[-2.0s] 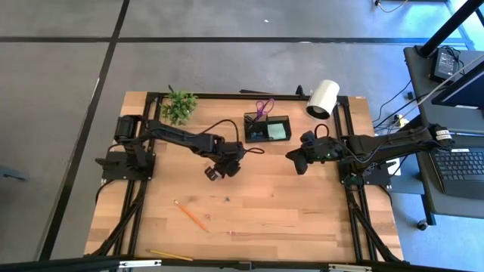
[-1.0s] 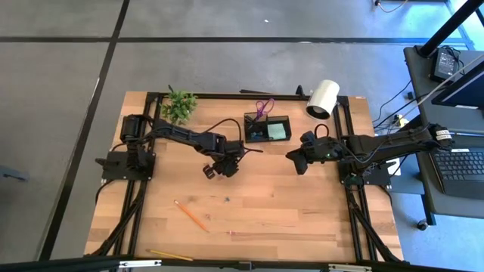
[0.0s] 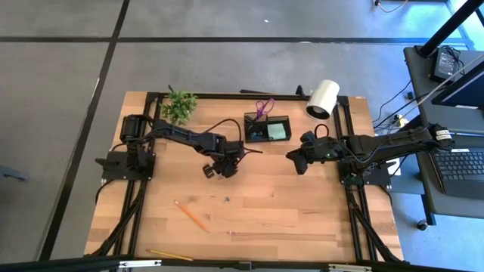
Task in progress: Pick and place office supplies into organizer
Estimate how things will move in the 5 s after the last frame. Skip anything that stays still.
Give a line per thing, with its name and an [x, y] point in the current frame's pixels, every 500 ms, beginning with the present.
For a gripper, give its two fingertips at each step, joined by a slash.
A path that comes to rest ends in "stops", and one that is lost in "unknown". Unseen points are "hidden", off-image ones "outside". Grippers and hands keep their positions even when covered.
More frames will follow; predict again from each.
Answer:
robot's left gripper: [233, 168]/[228, 171] [231, 169]/[225, 171] [231, 167]/[228, 172] [229, 171]/[228, 177] [229, 170]/[230, 175] [229, 167]/[231, 172] [229, 165]/[231, 170] [229, 166]/[230, 170] [229, 167]/[230, 169] [244, 154]/[245, 155] [251, 131]/[252, 133]

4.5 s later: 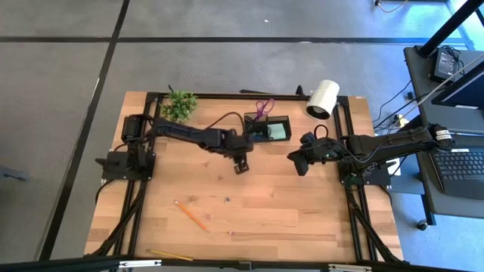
robot's left gripper: [244, 154]/[245, 155] [251, 131]/[252, 133] [253, 133]/[253, 135] [253, 131]/[255, 135] [251, 132]/[253, 137] [208, 145]/[212, 151] [202, 156]/[207, 162] [203, 160]/[208, 166] stops

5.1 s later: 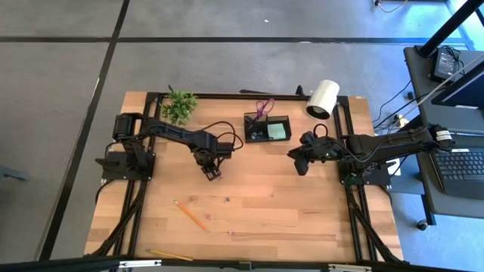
robot's left gripper: [205, 163]/[207, 167] [206, 163]/[207, 165] [215, 159]/[216, 161] [250, 140]/[251, 142] [252, 133]/[253, 135] [252, 133]/[253, 136] [248, 142]/[248, 147] [228, 167]/[222, 171] [227, 177]/[221, 179] [226, 180]/[220, 182] [225, 181]/[219, 182]

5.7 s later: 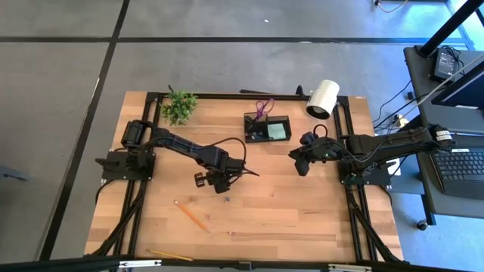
robot's left gripper: [221, 180]/[217, 181] [221, 178]/[216, 179] [220, 177]/[216, 178] [221, 178]/[218, 179] [229, 170]/[227, 170] [252, 140]/[252, 143] [252, 134]/[252, 136] [254, 132]/[253, 134] [254, 130]/[253, 134] [251, 138]/[250, 142] [238, 160]/[239, 165]

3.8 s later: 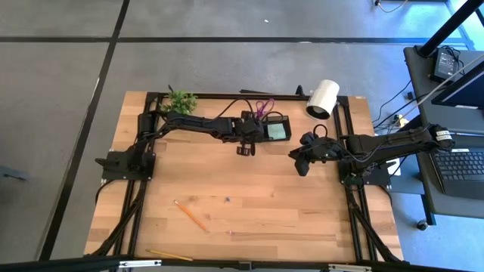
robot's left gripper: [254, 131]/[253, 134] [253, 130]/[252, 135] [243, 150]/[244, 154] [235, 177]/[238, 182] [228, 197]/[232, 203] [227, 195]/[231, 201] [226, 197]/[230, 201] [226, 198]/[228, 200] [225, 198]/[228, 202] stops

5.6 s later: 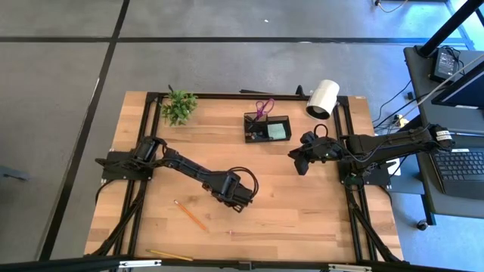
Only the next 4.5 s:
robot's left gripper: [221, 201]/[225, 203] [223, 200]/[224, 202] [226, 194]/[228, 196] [246, 160]/[248, 161] [255, 132]/[256, 134] [254, 128]/[255, 130] [254, 127]/[255, 129] [253, 130]/[255, 132] [253, 130]/[255, 134] [248, 146]/[249, 151]

